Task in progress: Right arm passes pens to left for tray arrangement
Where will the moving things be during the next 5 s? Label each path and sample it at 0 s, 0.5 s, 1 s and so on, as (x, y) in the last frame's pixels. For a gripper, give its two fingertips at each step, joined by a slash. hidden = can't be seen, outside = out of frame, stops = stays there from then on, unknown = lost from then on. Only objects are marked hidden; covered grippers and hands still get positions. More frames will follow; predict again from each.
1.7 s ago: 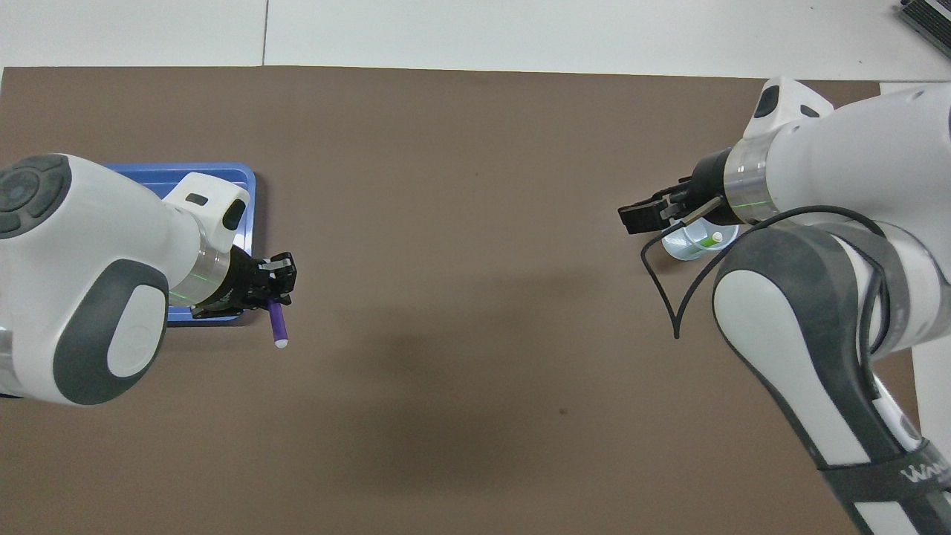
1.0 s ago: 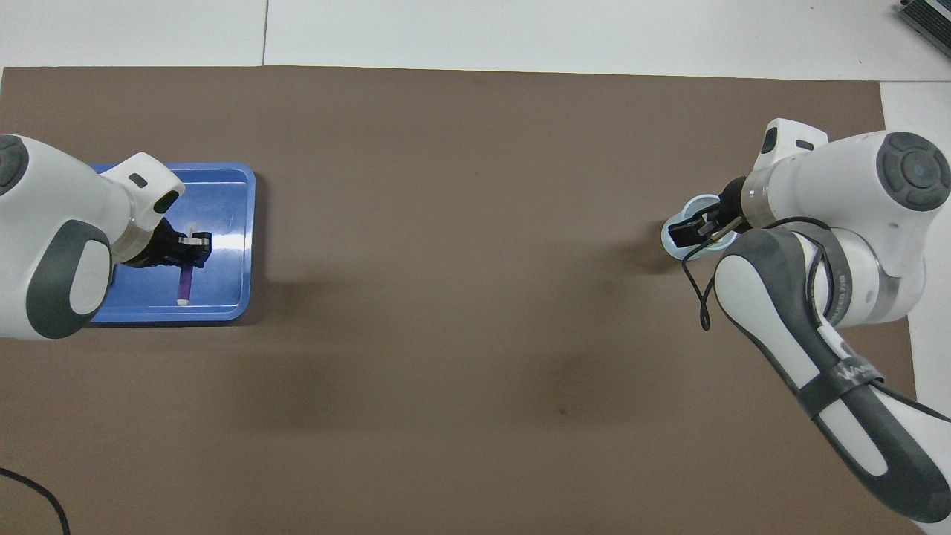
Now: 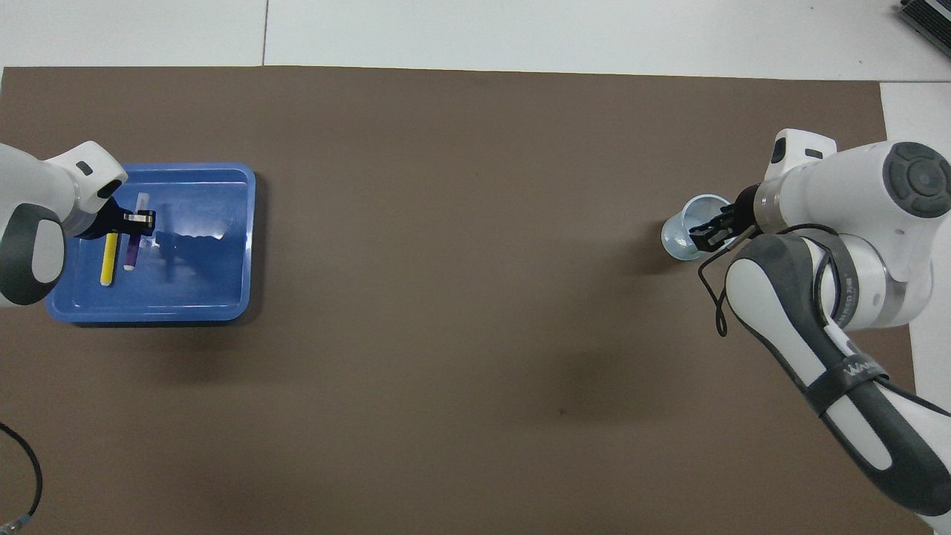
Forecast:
robot's left gripper: (147, 229)/(137, 229) (155, 232)/(145, 232) (156, 236)/(146, 235) (157, 236)/(147, 236) (165, 237)/(137, 236) (168, 236)/(131, 235) (166, 225)/(110, 223) (182, 219)/(126, 214) (189, 217)/(132, 212) (192, 218)/(137, 221) (156, 226)/(93, 233)
robot's right gripper: (724, 212)/(693, 234) (721, 216)/(695, 234) (717, 220)/(696, 235) (708, 227)/(700, 233) (710, 225)/(699, 233) (719, 193)/(684, 218) (720, 193)/(687, 216) (713, 196)/(692, 211) (714, 194)/(700, 205) (717, 186)/(695, 203) (711, 187)/(701, 195)

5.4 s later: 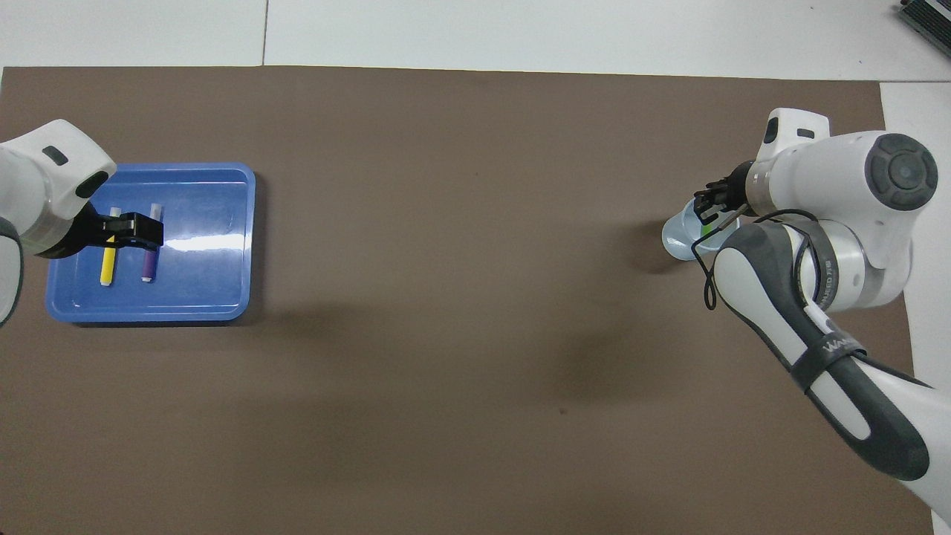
green pen: (706, 221) (723, 214) (752, 237) (707, 255) (662, 270) (563, 290) (476, 304) (460, 316) stops
robot's left gripper: (147, 244)/(69, 247) (171, 232)/(94, 235) (240, 225)/(185, 255) (322, 220)/(299, 279) (321, 200)/(322, 271) (341, 197)/(351, 269) (404, 206)/(422, 275) (395, 213)/(416, 277) (400, 244)/(413, 310) (414, 269)/(424, 337) (437, 286)/(447, 353)
robot's right gripper: (710, 191)/(700, 198) (724, 183)/(715, 190) (755, 201)/(745, 210) (717, 219)/(705, 228) (654, 239)/(641, 243) (579, 260)/(566, 258) (513, 276)/(500, 270) (489, 292)/(477, 286) stops

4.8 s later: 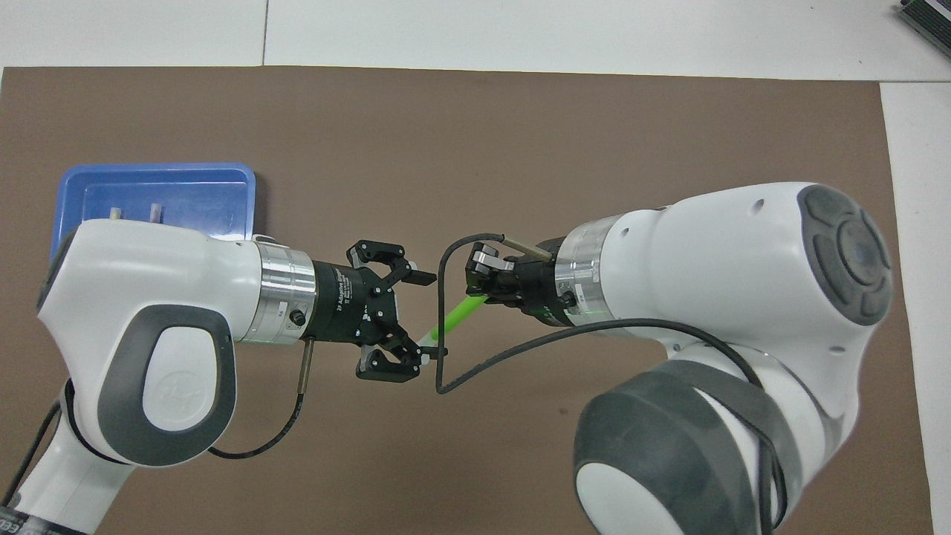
green pen: (453, 320) (453, 319) (448, 315) (438, 312) (421, 317) (396, 360) (319, 360) (250, 301) (222, 263) (208, 245) (208, 239)
robot's left gripper: (429, 278)/(439, 346) (447, 298)/(455, 351) (449, 312)/(451, 328) (441, 310)/(443, 324) (413, 303)/(415, 318) (415, 366)/(411, 379) (330, 348)/(319, 355) (267, 289)/(254, 289) (229, 247)/(218, 246) (219, 236)/(209, 235) (218, 228)/(208, 228)
robot's right gripper: (485, 294)/(472, 288) (485, 294)/(473, 288) (482, 296)/(470, 290) (475, 297)/(462, 291) (513, 304)/(459, 277) (611, 286)/(543, 277) (686, 261)/(617, 272) (757, 238)/(689, 255) (767, 234)/(699, 254) stops

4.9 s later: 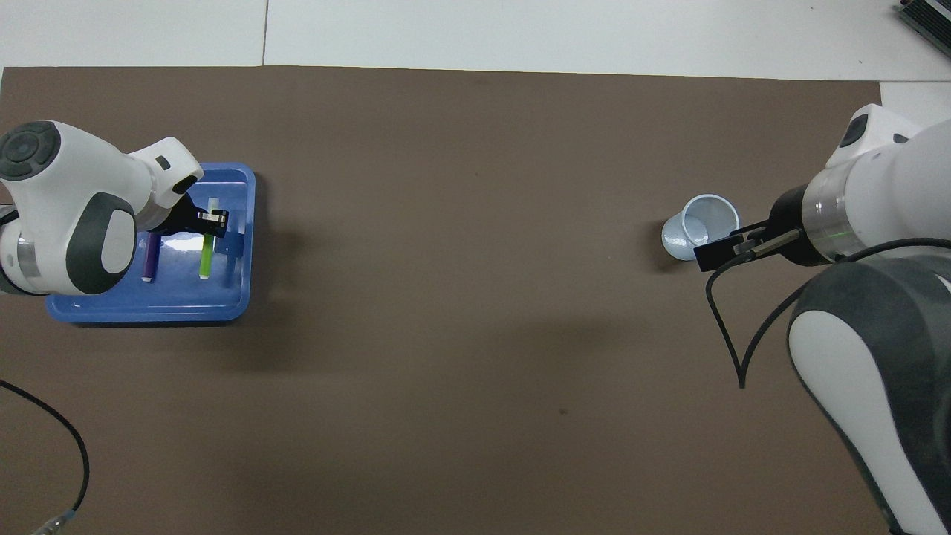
robot's left gripper: (220, 229)/(209, 229) (214, 230)/(204, 230) (218, 233)/(208, 233) (219, 233)/(207, 233) (234, 232)/(186, 231) (226, 222)/(175, 221) (218, 214)/(167, 213) (202, 200)/(147, 200) (173, 198)/(109, 196) (128, 201)/(50, 199) (111, 224)/(27, 221)
robot's right gripper: (768, 234)/(701, 257) (768, 238)/(701, 262) (809, 248)/(740, 268) (818, 254)/(748, 271) (818, 254)/(749, 270) (815, 253)/(746, 270) (814, 253)/(745, 270) stops

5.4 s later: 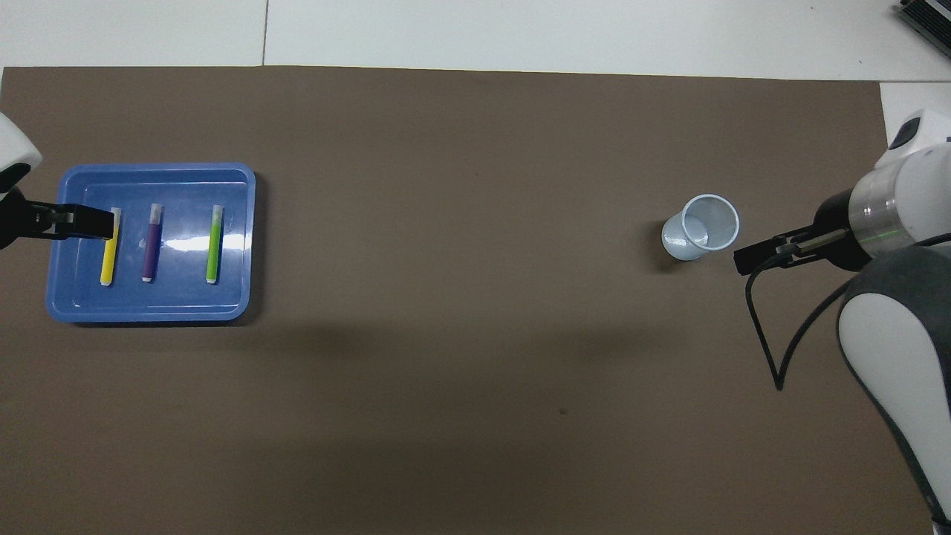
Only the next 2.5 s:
robot's left gripper: (88, 231)/outside (64, 259)/outside (60, 267)/outside (77, 270)/outside (93, 269)/(6, 271) (104, 250)/(18, 252)

